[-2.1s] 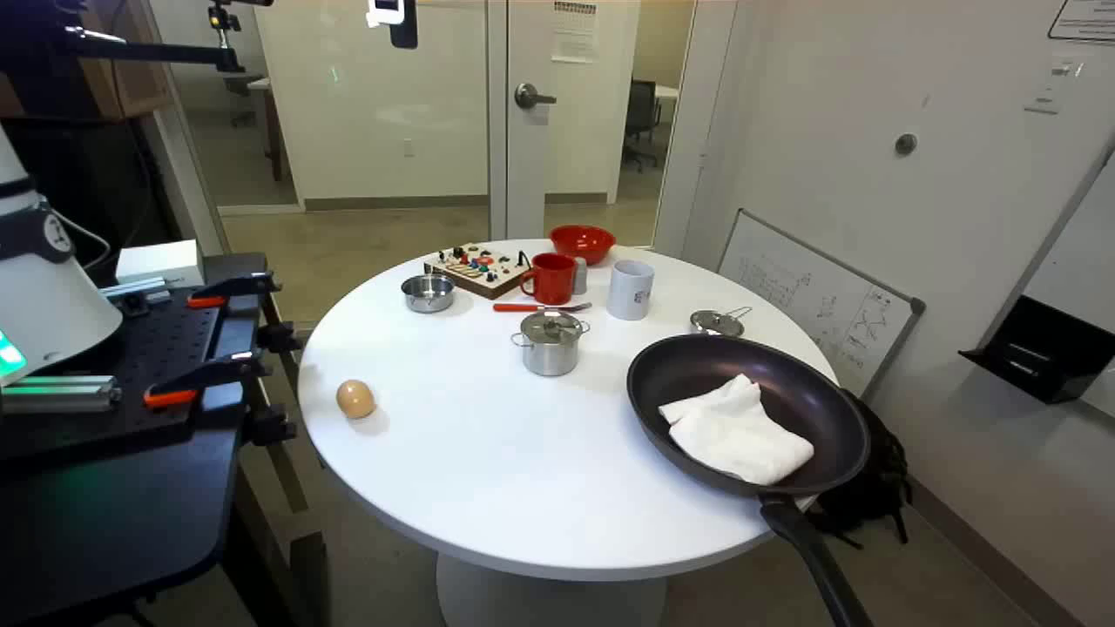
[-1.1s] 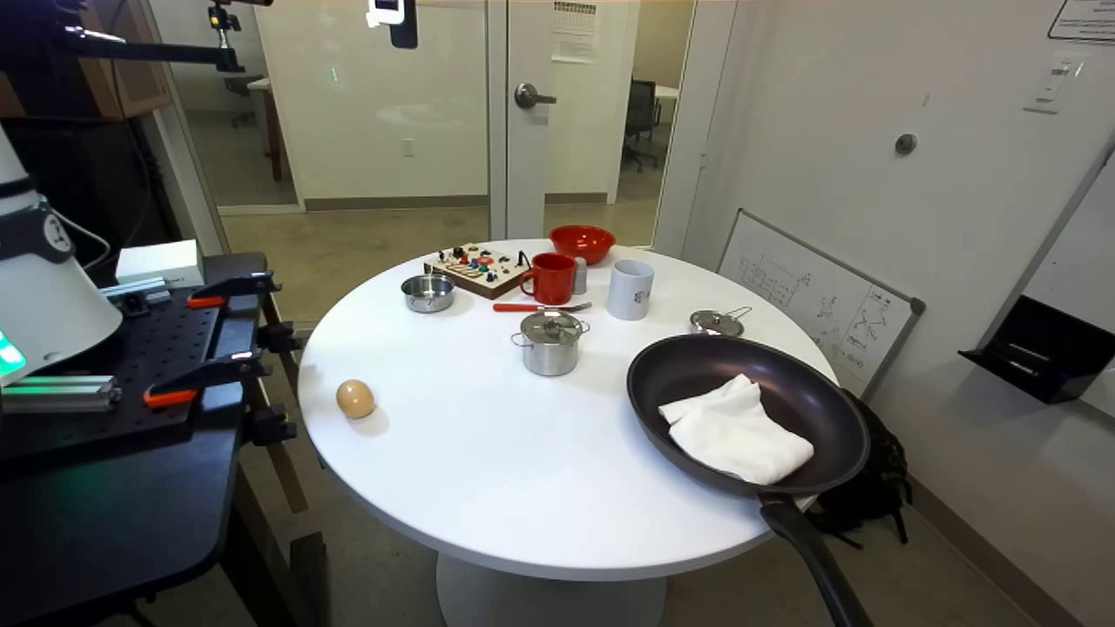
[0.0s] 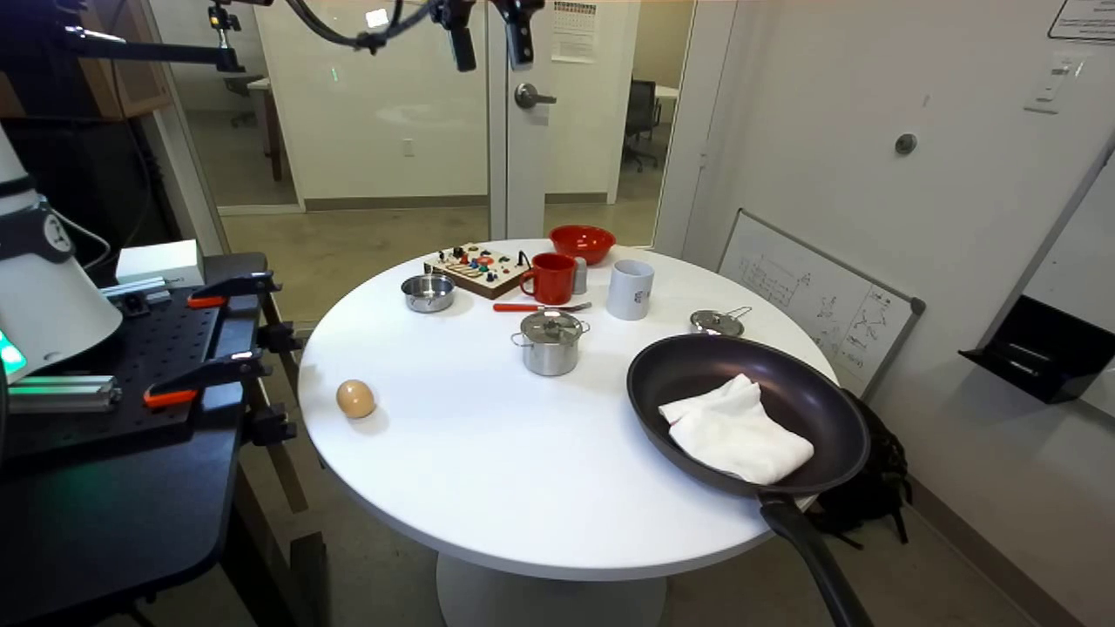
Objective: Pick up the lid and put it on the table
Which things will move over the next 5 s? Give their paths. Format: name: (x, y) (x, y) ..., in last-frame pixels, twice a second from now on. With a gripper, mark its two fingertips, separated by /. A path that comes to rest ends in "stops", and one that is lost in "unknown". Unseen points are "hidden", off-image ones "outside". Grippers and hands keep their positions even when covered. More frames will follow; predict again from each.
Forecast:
gripper: (523, 70)/(472, 72) (512, 154)/(456, 139) (519, 220)/(465, 199) (557, 243)/(513, 225) (574, 272)/(536, 257) (574, 294)/(536, 277) (573, 294)/(533, 277) (564, 307)/(524, 289) (571, 310)/(531, 293) (572, 312)/(532, 294) (566, 324)/(527, 304)

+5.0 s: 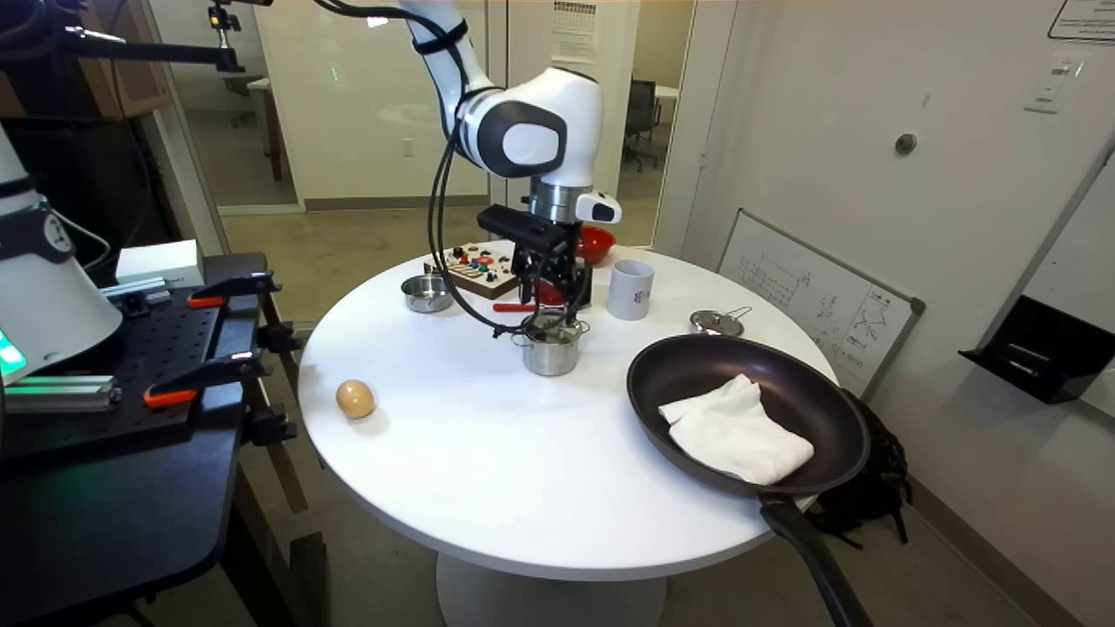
gripper: (566, 324)/(527, 304) (577, 331)/(538, 309) (569, 336)/(531, 314) (570, 337)/(533, 315) (570, 336)/(538, 316) (567, 332)/(546, 320) (567, 336)/(538, 319) (560, 337)/(536, 322) (557, 329)/(545, 322) stops

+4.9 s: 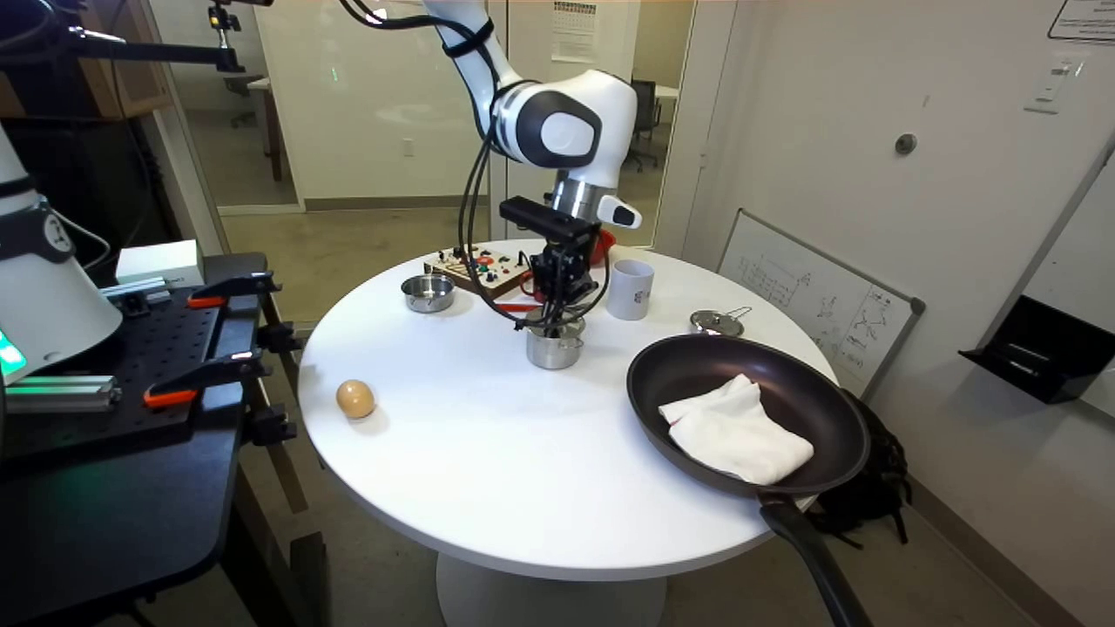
small round metal lid: (554, 322) (554, 322) (556, 315) (552, 304) (552, 309) (556, 320) (561, 329) (569, 343) (579, 357) (579, 362) (580, 366)
gripper: (553, 326)/(548, 323) (550, 326)/(548, 325) (553, 318)/(551, 317) (550, 305)/(548, 305) (543, 310)/(541, 309) (548, 321)/(545, 319) (549, 326)/(547, 324) (553, 336)/(551, 334) (569, 357)/(567, 354) (570, 361)/(568, 359) (569, 366)/(568, 364)

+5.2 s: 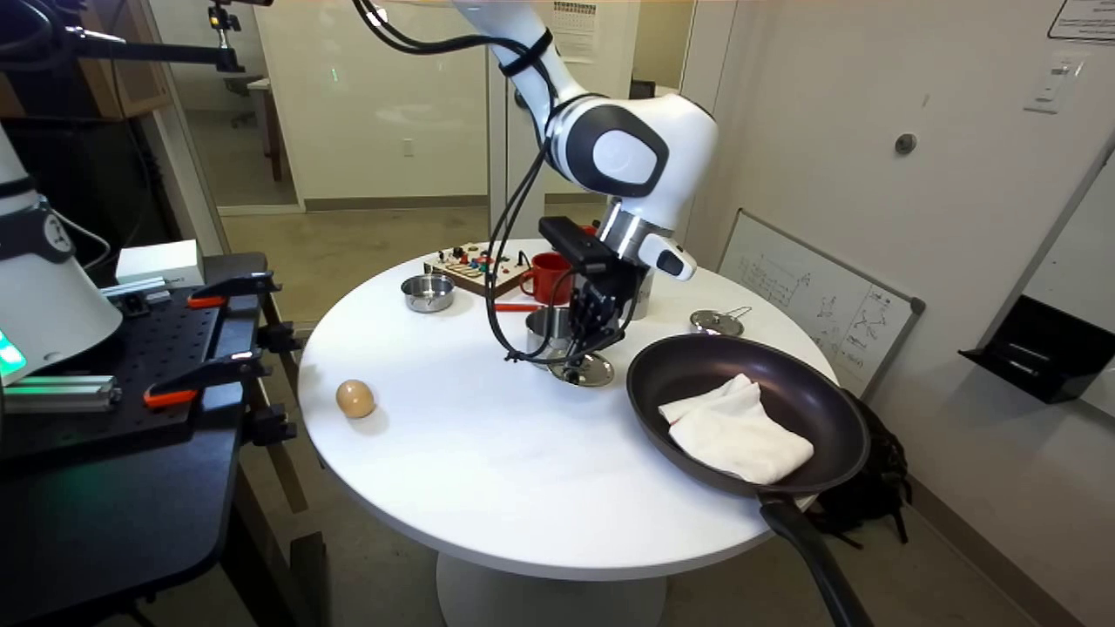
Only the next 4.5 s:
small round metal lid: (582, 367) (585, 380) (601, 387) (601, 392) (596, 401) stops
gripper: (571, 368)/(570, 366) (579, 380)/(577, 378) (590, 387)/(589, 385) (593, 386)/(590, 382) (595, 390)/(579, 369) (606, 380)/(581, 350) (601, 352)/(576, 325) (583, 325)/(563, 300) (541, 305)/(529, 281) (527, 297)/(516, 273)

